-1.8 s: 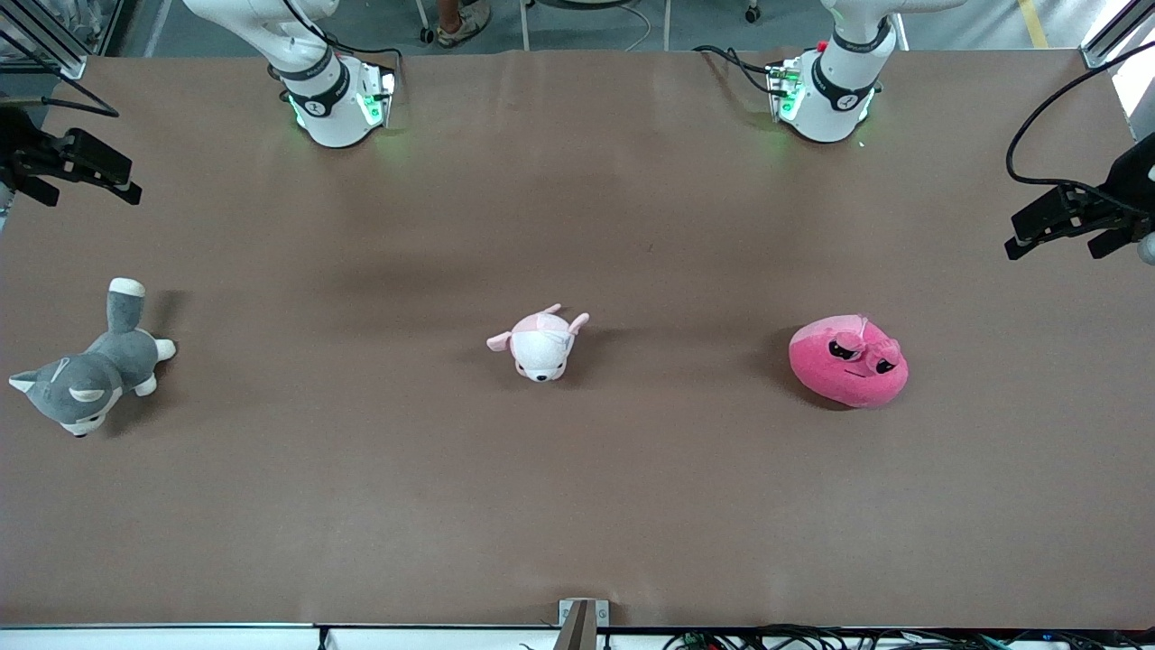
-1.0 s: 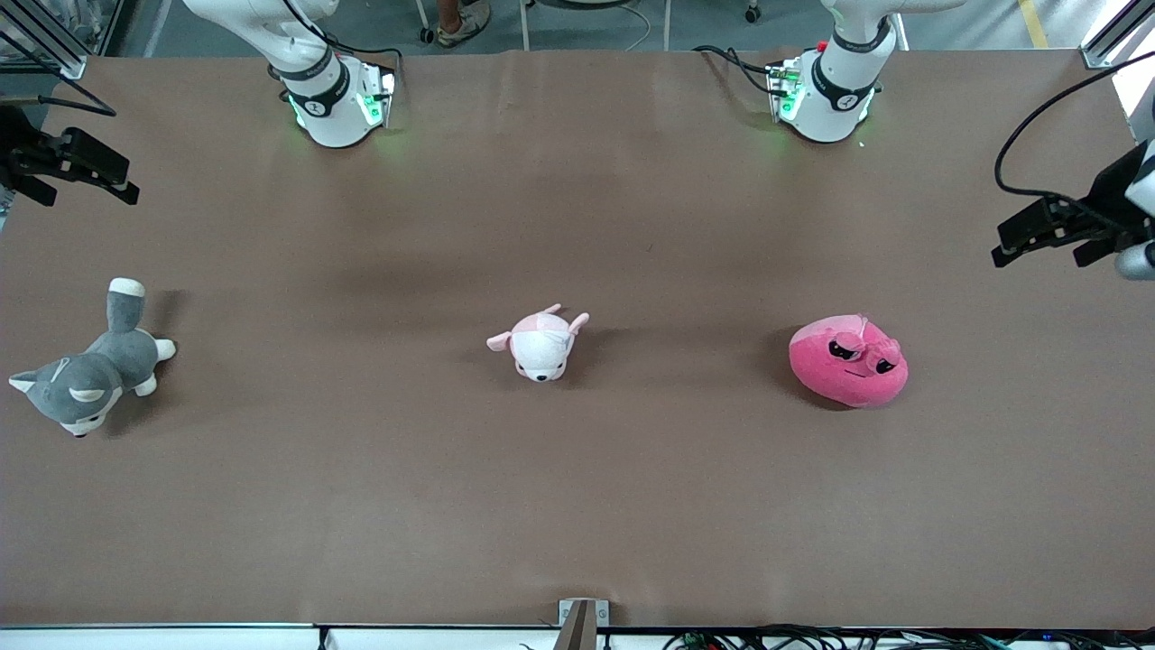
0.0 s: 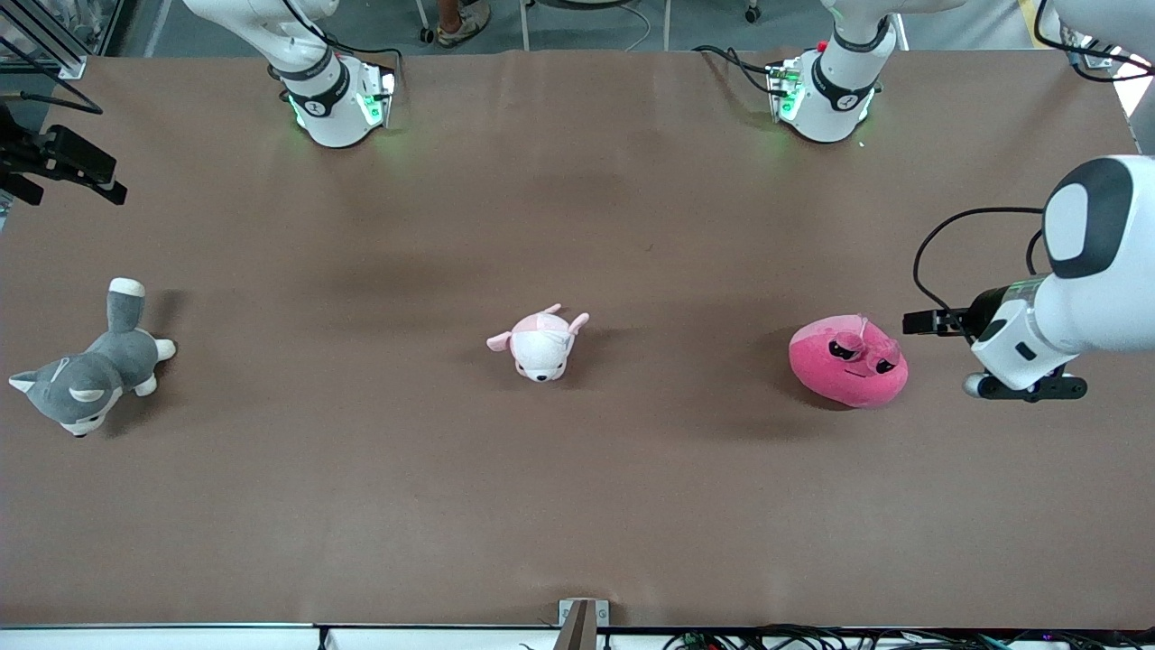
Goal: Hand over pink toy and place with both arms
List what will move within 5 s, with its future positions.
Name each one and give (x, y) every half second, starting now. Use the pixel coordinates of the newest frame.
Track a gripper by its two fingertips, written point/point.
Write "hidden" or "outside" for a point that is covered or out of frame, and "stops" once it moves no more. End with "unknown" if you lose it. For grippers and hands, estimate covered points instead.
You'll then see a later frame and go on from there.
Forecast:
round bright pink plush toy: (848, 361) (848, 361) (848, 361) (848, 361) (847, 372) (799, 354) (684, 295) (557, 237) (488, 220) (474, 227) (473, 231)
robot's left gripper: (909, 327)/(968, 326) (884, 340)/(940, 339) (870, 350)/(924, 348) (872, 356)/(905, 354) (877, 356)/(884, 356) (839, 333)/(846, 332) (708, 269)/(715, 267) (541, 179)/(548, 177) (491, 183)/(497, 181) (469, 191)/(475, 189) (468, 192)/(475, 190)
robot's right gripper: (43, 198)/(121, 198) (45, 195)/(122, 195) (45, 195)/(122, 195) (49, 196)/(126, 195) (42, 196)/(117, 196) (34, 202)/(111, 202) (73, 270)/(140, 275) (132, 265)/(184, 295) (235, 244)/(271, 293) (312, 218)/(343, 271) (368, 192)/(395, 245)

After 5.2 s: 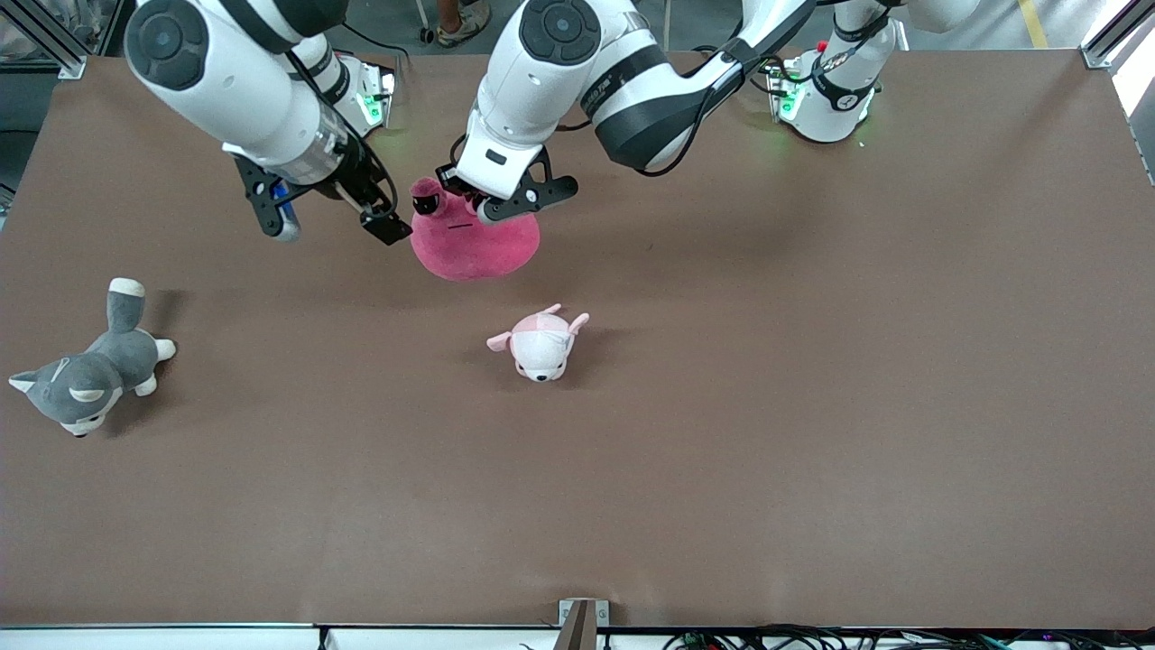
round bright pink plush toy: (473, 233) (473, 234) (473, 235) (472, 235) (445, 247) (384, 275) (305, 307) (305, 327) (299, 338) stops
robot's left gripper: (468, 194)/(475, 192) (467, 194)/(474, 192) (467, 195)/(474, 193) (467, 195)/(474, 193) (464, 196)/(474, 193) (447, 175)/(500, 162) (575, 123)/(647, 118) (769, 94)/(849, 103) (931, 173)/(1011, 183) (986, 217)/(1064, 225) (998, 217)/(1078, 223)
robot's right gripper: (382, 180)/(407, 231) (419, 175)/(441, 224) (424, 182)/(440, 220) (431, 199)/(435, 208) (424, 203)/(428, 211) (346, 240)/(350, 248) (262, 282)/(265, 289) (279, 309)/(282, 315) (281, 311)/(290, 324) (221, 313)/(253, 344) (137, 330)/(192, 340)

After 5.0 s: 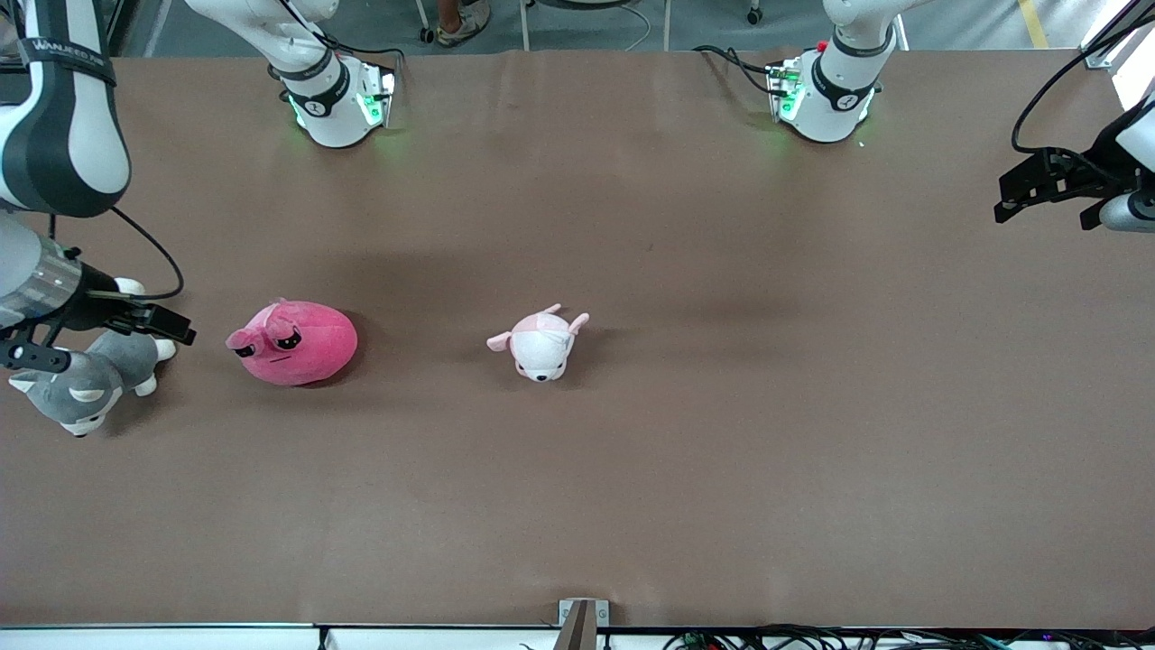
robot's left gripper: (999, 217)/(1079, 223) (996, 224)/(1075, 231) (1013, 233)/(1091, 238) (1019, 238)/(1096, 242) (1016, 238)/(1094, 242) (1015, 238)/(1094, 242) (1032, 236)/(1114, 240) stops
robot's right gripper: (133, 329)/(190, 339) (79, 299)/(146, 303) (100, 300)/(169, 300) (110, 291)/(178, 290) (90, 236)/(161, 236) (75, 208)/(148, 207) (51, 195)/(127, 194) (47, 197)/(124, 196) (54, 195)/(130, 194) stops

